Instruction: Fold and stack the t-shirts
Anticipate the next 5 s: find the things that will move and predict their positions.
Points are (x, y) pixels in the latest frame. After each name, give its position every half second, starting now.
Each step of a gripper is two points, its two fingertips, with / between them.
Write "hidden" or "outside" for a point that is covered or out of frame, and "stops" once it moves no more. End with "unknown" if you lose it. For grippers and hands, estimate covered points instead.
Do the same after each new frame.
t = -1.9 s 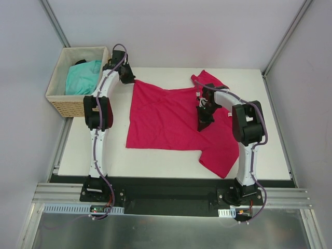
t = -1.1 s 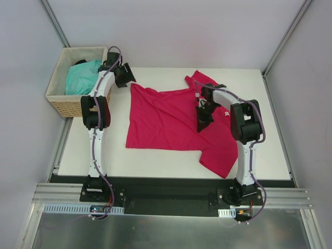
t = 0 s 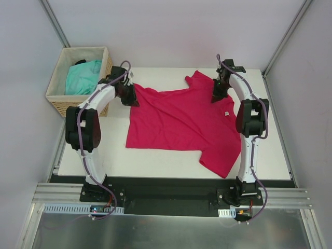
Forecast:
red t-shirt: (186, 122) (186, 122) (186, 122) (186, 122) (186, 122) (186, 122) (187, 121) (192, 121) stops
robot's left gripper: (138, 105)/(139, 105) (138, 119)/(138, 119) (135, 120)/(136, 120) (135, 122)/(136, 122) (136, 123)/(136, 123) (135, 127)/(135, 127) (135, 126)/(136, 126) (135, 126)/(135, 126) (134, 125)/(134, 125) (135, 117)/(136, 116) (129, 125)/(135, 125)
robot's right gripper: (212, 102)/(212, 102) (213, 96)/(218, 97) (224, 92)/(232, 94) (230, 98)/(235, 98) (232, 99)/(232, 99) (232, 99)/(232, 99) (233, 99)/(233, 99) (246, 102)/(246, 102) (239, 100)/(244, 101) (240, 85)/(246, 87) (229, 135)/(235, 137)

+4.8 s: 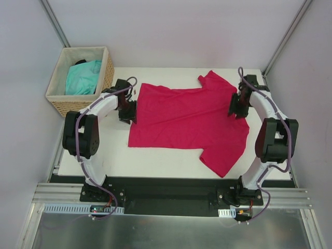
robot's left gripper: (131, 123)/(136, 123) (129, 126)/(135, 126) (130, 124)/(136, 124) (130, 125)/(135, 125) (130, 126)/(134, 125) (128, 134)/(131, 134) (128, 138)/(130, 138) (129, 133)/(132, 133) (133, 116)/(136, 115) (148, 104)/(149, 104) (149, 95)/(150, 95)
robot's right gripper: (229, 116)/(235, 118) (234, 134)/(240, 136) (244, 139)/(249, 140) (242, 141)/(246, 143) (243, 143)/(243, 143) (243, 144)/(243, 144) (245, 145)/(245, 145) (248, 150)/(248, 150) (255, 126)/(260, 128) (243, 126)/(248, 128) (241, 123)/(246, 125)

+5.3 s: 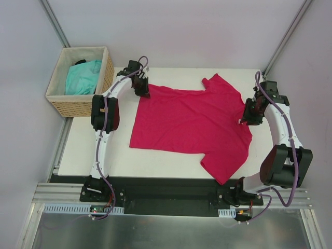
red t-shirt: (195, 125) (191, 123) (187, 121) (182, 119) stops
robot's left gripper: (150, 97)/(150, 97) (146, 97)/(146, 97) (137, 96)/(137, 96) (133, 96)/(140, 96) (129, 87)/(138, 86) (123, 125)/(130, 123) (115, 124)/(123, 122) (115, 124)/(123, 122) (116, 120)/(123, 118) stops
robot's right gripper: (241, 122)/(246, 124) (240, 123)/(245, 124) (238, 119)/(243, 120) (236, 117)/(241, 118) (229, 117)/(233, 118) (225, 145)/(230, 147) (221, 163)/(227, 165) (220, 171)/(226, 173) (219, 169)/(224, 171) (219, 167)/(222, 168) (220, 166)/(220, 166)

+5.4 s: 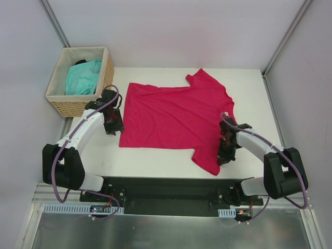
red t-shirt: (182, 119) (182, 119) (182, 119) (182, 119) (182, 119) (182, 119) (182, 119) (182, 119) (182, 117) (182, 115) (181, 112)
robot's left gripper: (115, 133)/(121, 132) (115, 145)/(121, 143) (117, 144)/(123, 142) (117, 145)/(123, 143) (118, 146)/(123, 144) (118, 145)/(123, 143) (118, 147)/(123, 145) (122, 145)/(122, 144) (123, 136)/(123, 136) (122, 132)/(123, 132) (122, 126)/(123, 126)
robot's right gripper: (219, 164)/(219, 164) (219, 162)/(219, 162) (220, 164)/(220, 164) (220, 163)/(220, 163) (221, 164)/(221, 164) (221, 162)/(221, 162) (223, 161)/(223, 161) (223, 161)/(223, 161) (221, 149)/(221, 149) (222, 137)/(222, 137) (225, 134)/(225, 134)

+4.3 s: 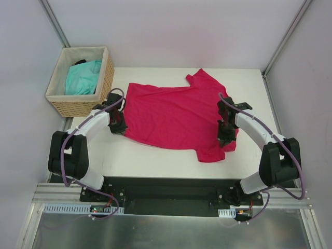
red t-shirt: (182, 116) (181, 113) (181, 111) (181, 109) (181, 108) (181, 107) stops
robot's left gripper: (123, 133)/(123, 133) (122, 126)/(122, 126) (122, 124)/(123, 124) (122, 124)/(123, 124) (122, 124)/(123, 124) (123, 121)/(124, 121) (123, 120)/(124, 120) (124, 115)/(125, 114) stops
robot's right gripper: (221, 146)/(221, 146) (224, 135)/(224, 135) (224, 130)/(224, 130) (220, 122)/(220, 122) (221, 116)/(221, 116) (224, 115)/(224, 115) (224, 108)/(224, 108) (223, 110)/(223, 110) (220, 109)/(220, 109) stops

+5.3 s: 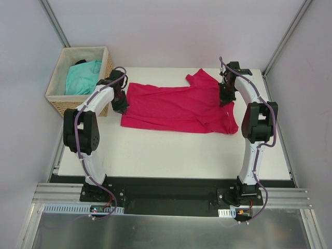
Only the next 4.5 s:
robot's left gripper: (124, 113)/(124, 113) (124, 113)/(124, 113) (126, 108)/(127, 108) (126, 112)/(127, 112) (126, 113)/(126, 112) (126, 113)/(126, 112) (119, 109)/(129, 106) (122, 111)/(123, 111) stops
robot's right gripper: (221, 106)/(221, 106) (226, 105)/(226, 105) (225, 107)/(225, 107) (226, 107)/(226, 107) (226, 103)/(226, 103) (223, 104)/(223, 104) (225, 97)/(233, 97) (230, 115)/(230, 115) (226, 119)/(226, 119) (227, 115)/(231, 116)

